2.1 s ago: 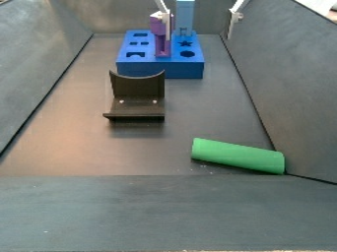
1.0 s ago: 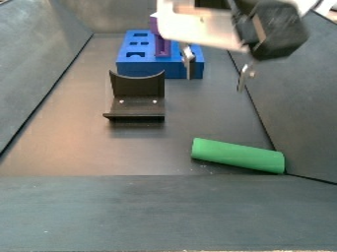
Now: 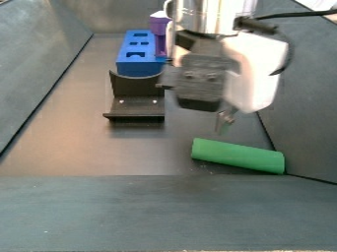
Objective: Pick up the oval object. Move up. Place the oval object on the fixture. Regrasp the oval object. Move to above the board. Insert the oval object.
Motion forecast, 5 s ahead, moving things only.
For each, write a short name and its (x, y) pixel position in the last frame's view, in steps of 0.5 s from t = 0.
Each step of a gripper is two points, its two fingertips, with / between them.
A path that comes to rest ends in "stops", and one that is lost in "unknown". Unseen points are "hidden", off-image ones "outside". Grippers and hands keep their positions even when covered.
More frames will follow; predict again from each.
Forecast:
green oval peg: (238, 156) (238, 156) (238, 156) (238, 156) (238, 156) (238, 156) (238, 155) (238, 151) (237, 149) (237, 149) (238, 146)
gripper: (190, 107)/(219, 130) (193, 114)/(214, 141) (199, 125)/(209, 154) (203, 136)/(201, 165) (202, 137)/(200, 167) (203, 139)/(201, 170) (202, 137)/(201, 167) (205, 143)/(205, 157) (204, 143)/(206, 157) (203, 144)/(205, 159) (203, 142)/(205, 156)

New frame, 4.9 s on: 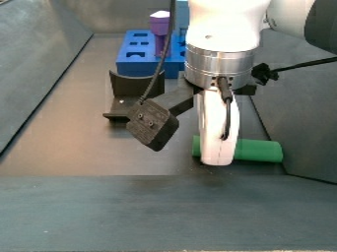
green oval peg: (237, 149) (241, 136) (246, 122) (254, 100) (256, 72) (223, 38) (193, 15) (170, 6) (146, 10) (135, 16) (135, 23)
gripper: (204, 143)/(205, 157) (205, 131)/(207, 145) (207, 115)/(209, 130) (210, 95)/(213, 109) (216, 68)/(220, 81) (189, 40)/(196, 49) (163, 18)/(174, 24) (145, 10)/(160, 15) (126, 22)/(145, 27) (122, 32)/(144, 33) (123, 33)/(145, 32)

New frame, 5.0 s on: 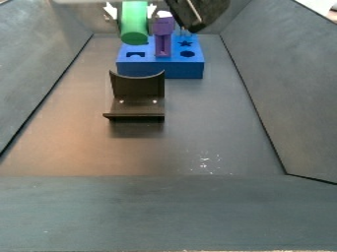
green oval peg: (135, 23) (137, 51) (137, 71) (137, 79) stops
gripper: (123, 33)/(145, 32) (127, 62)/(147, 61) (127, 90)/(145, 89) (117, 102)/(154, 101) (112, 81)/(152, 80) (109, 60)/(153, 58) (129, 61)/(172, 59) (151, 61)/(194, 60) (169, 59)/(207, 64) (174, 53)/(205, 60) (176, 56)/(201, 61)

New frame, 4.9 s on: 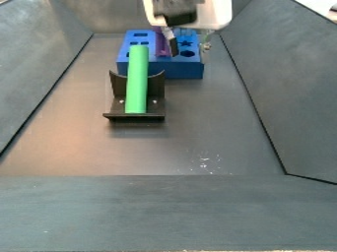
blue board with shaped holes: (160, 54) (160, 52) (161, 50) (161, 50) (161, 50) (161, 50) (153, 51) (147, 52) (143, 53) (141, 53) (139, 53)
purple three-prong peg: (162, 33) (162, 31) (163, 29) (163, 28) (163, 28) (162, 28) (152, 29) (144, 30) (135, 31) (132, 31) (128, 32)
light blue two-prong peg: (184, 17) (184, 16) (184, 14) (184, 14) (184, 14) (184, 14) (181, 15) (178, 17) (176, 18) (174, 19) (173, 20)
gripper: (176, 56)/(202, 61) (178, 59)/(197, 59) (182, 62)/(191, 53) (188, 65)/(189, 51) (189, 65)/(190, 50) (186, 64)/(190, 49) (172, 64)/(174, 49) (162, 64)/(161, 49) (155, 64)/(152, 49) (149, 65)/(145, 49) (145, 65)/(140, 49)

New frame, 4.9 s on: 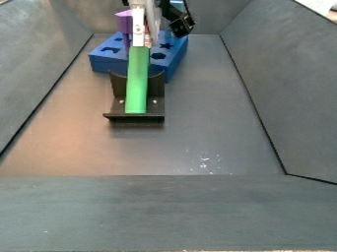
green oval peg: (137, 79) (138, 70) (139, 62) (145, 34) (151, 12) hidden hidden hidden hidden hidden hidden
gripper: (146, 65)/(141, 49) (141, 62)/(138, 53) (145, 45)/(141, 37) (150, 17)/(146, 5) outside outside outside outside outside outside outside

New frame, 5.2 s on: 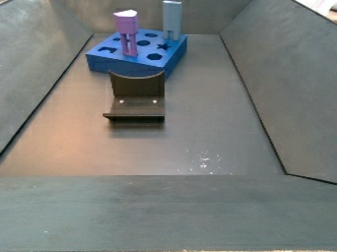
green oval peg: hidden hidden hidden hidden hidden (149, 2) (148, 4) (148, 5) (148, 7) (148, 13) (152, 13)

